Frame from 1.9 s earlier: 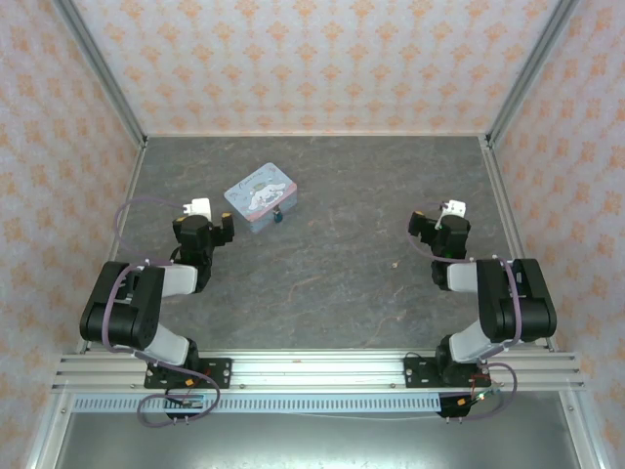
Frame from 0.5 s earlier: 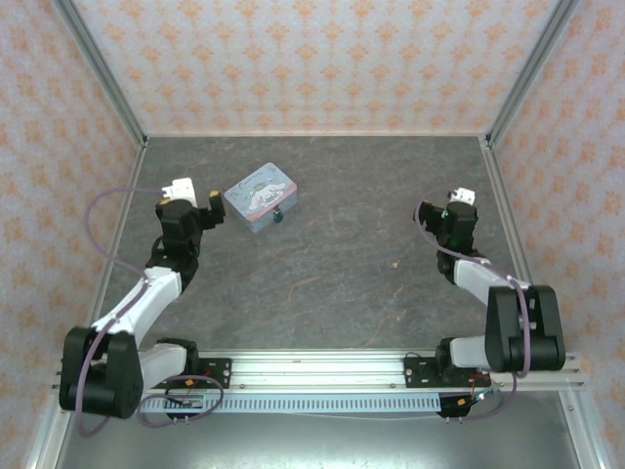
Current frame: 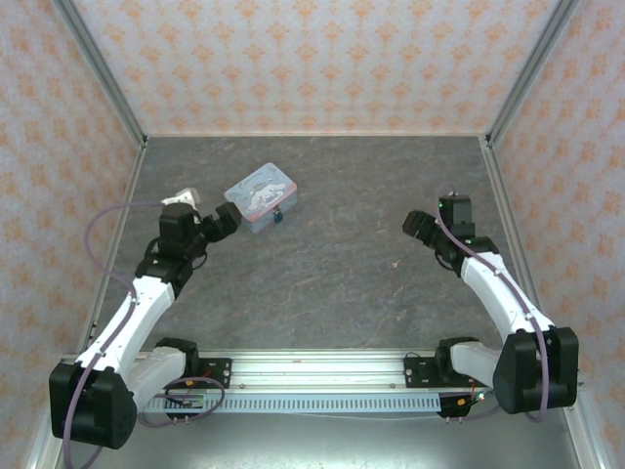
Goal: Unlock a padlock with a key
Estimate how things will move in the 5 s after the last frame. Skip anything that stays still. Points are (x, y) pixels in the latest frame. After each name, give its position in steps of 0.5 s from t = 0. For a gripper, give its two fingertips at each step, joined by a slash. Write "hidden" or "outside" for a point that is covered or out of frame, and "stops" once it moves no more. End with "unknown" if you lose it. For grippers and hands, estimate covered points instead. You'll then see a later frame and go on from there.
small silver key: (394, 265) hidden hidden hidden hidden hidden (327, 229) (323, 233) (321, 234) (322, 228) (324, 221)
robot's left gripper: (207, 220)/(236, 208) (253, 241)/(279, 232) (256, 237)/(282, 229) (255, 236)/(281, 229) (254, 238)/(280, 230) (263, 216)/(284, 204) (282, 208)/(297, 194) (307, 211)/(317, 201) (320, 217)/(328, 208) (325, 217)/(329, 213) (327, 213)/(327, 213)
robot's right gripper: (408, 224)/(435, 230) (386, 266)/(403, 270) (388, 265)/(400, 269) (388, 265)/(394, 267) (390, 262)/(390, 262) (370, 237)/(370, 237) (342, 215)/(342, 215) (332, 219)/(332, 219) stops

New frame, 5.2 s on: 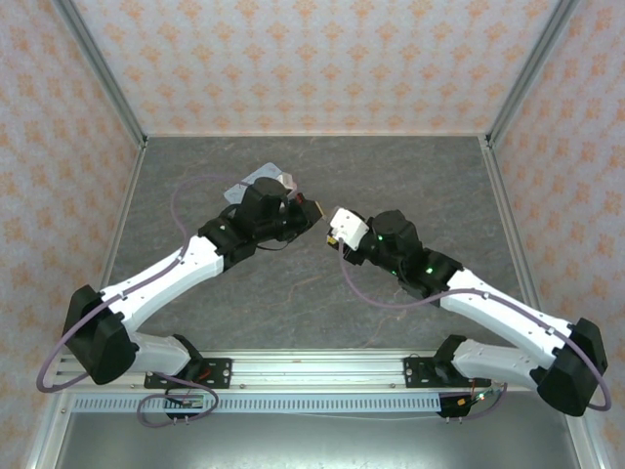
small silver key: (325, 218) (327, 210) (334, 210) hidden hidden hidden hidden (351, 225) (362, 227) (377, 230) (380, 231)
robot's left gripper: (323, 213)/(323, 213) (323, 200)/(324, 200) (332, 204)/(332, 204) (337, 207)/(337, 207) (337, 210)/(337, 210) (336, 211)/(336, 211) (334, 211)/(336, 214) (295, 178)/(317, 190) (268, 182)/(294, 181) (280, 177)/(303, 176) (285, 182)/(303, 181)
robot's right gripper: (329, 233)/(335, 219) (351, 224)/(361, 208) (344, 227)/(345, 211) (333, 227)/(332, 216) (332, 222)/(332, 220) (333, 225)/(333, 220) (333, 224)/(333, 224) (343, 228)/(343, 228) (366, 236)/(366, 236) (376, 236)/(376, 236) (378, 238)/(378, 238)

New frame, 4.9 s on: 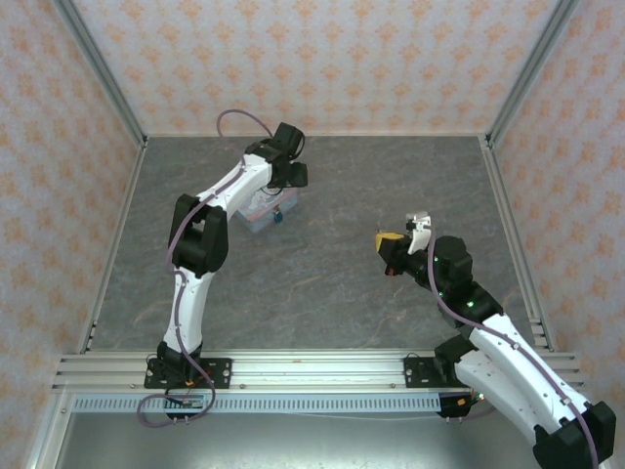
light blue cartoon tin box: (261, 197) (272, 213) (311, 227) stops
small teal padlock: (277, 215) (278, 234) (295, 248) (301, 250) (301, 250) hidden hidden hidden hidden hidden hidden
small silver key: (379, 231) (384, 234) (394, 231) (388, 234) (364, 223) (344, 221) (327, 220) stops
robot's left gripper: (284, 181)/(303, 180) (296, 201)/(312, 202) (328, 230)/(341, 234) (334, 221)/(353, 226) (279, 220)/(306, 221) (280, 241)/(302, 240) (290, 248)/(309, 247) (294, 252)/(310, 251) (298, 250)/(311, 250) (306, 255)/(316, 255) (307, 254)/(315, 254)
robot's right gripper: (377, 237)/(377, 237) (382, 240)/(382, 240) (392, 239)/(392, 239) (386, 242)/(386, 242) (363, 231)/(363, 231) (326, 223)/(326, 223) stops

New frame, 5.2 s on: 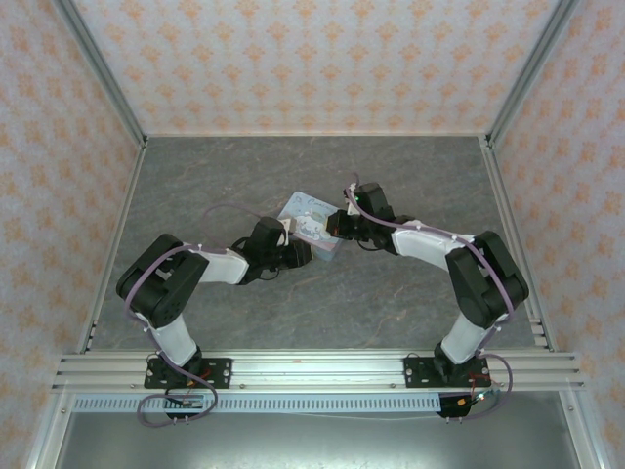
small silver key: (327, 220) (331, 232) (336, 248) (331, 252) (328, 251) (326, 251) (324, 250) (323, 249) (321, 248) (319, 245) (317, 243)
robot's left gripper: (308, 254)/(314, 253) (310, 251)/(316, 250) (318, 244)/(322, 242) stops
robot's right gripper: (325, 225)/(325, 225) (331, 217)/(331, 217) (337, 255)/(337, 255) (333, 262)/(333, 262) (328, 254)/(328, 254) (327, 256)/(327, 256) (325, 255)/(325, 255) (324, 254)/(324, 254) (323, 252)/(323, 252) (320, 248)/(320, 248) (319, 246)/(319, 246)

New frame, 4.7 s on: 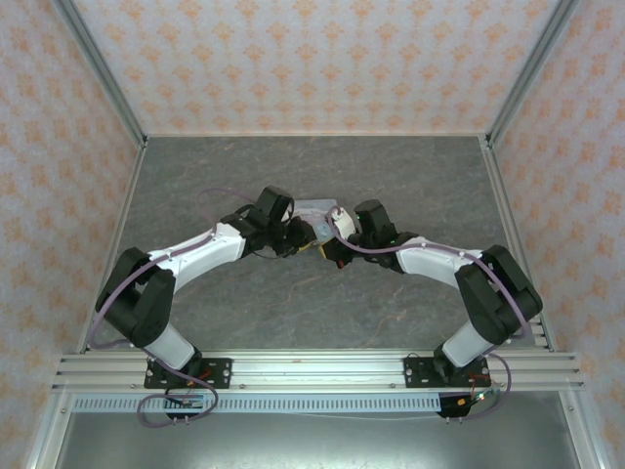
small silver key: (318, 244) (316, 242) (321, 249) (323, 256) (319, 256) (319, 253) stops
robot's left gripper: (314, 243)/(318, 240) (315, 243)/(320, 240) (319, 244)/(323, 241) (320, 254)/(331, 247) (300, 253)/(313, 243) (305, 250)/(312, 241) (312, 254)/(318, 246) (319, 252)/(323, 246) (321, 249)/(321, 249) (319, 248)/(319, 248) (312, 247)/(312, 247)
robot's right gripper: (319, 248)/(319, 248) (317, 245)/(317, 245) (320, 247)/(320, 247) (323, 259)/(323, 259) (319, 263)/(319, 263) (317, 259)/(317, 259) (317, 259)/(317, 259) (317, 259)/(317, 259) (317, 256)/(320, 256) (334, 244)/(344, 242) (335, 251)/(344, 239)

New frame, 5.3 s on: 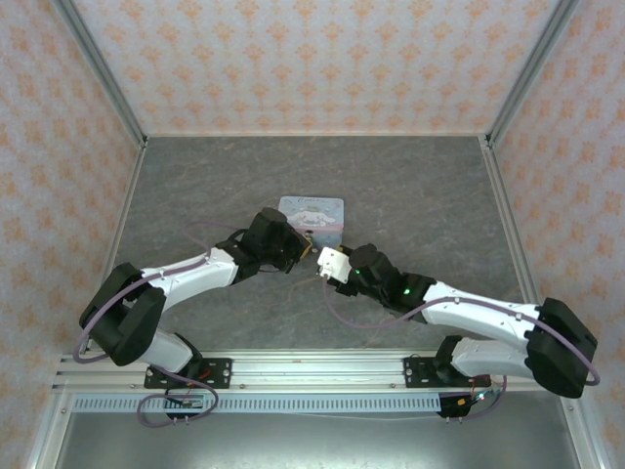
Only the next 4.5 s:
robot's left gripper: (312, 247)/(312, 247) (313, 244)/(313, 244) (313, 243)/(313, 243) (313, 243)/(313, 243) (313, 244)/(313, 244) (311, 243)/(311, 243) (310, 241)/(310, 241) (306, 249)/(314, 237) (272, 241)/(285, 221) (267, 228)/(285, 211)
robot's right gripper: (327, 269)/(331, 254) (320, 266)/(322, 252) (314, 256)/(315, 247) (314, 250)/(315, 245) (314, 248)/(314, 248) (313, 247)/(313, 247) (312, 246)/(312, 246) (316, 249)/(316, 249) (319, 255)/(319, 255) (324, 261)/(324, 261)

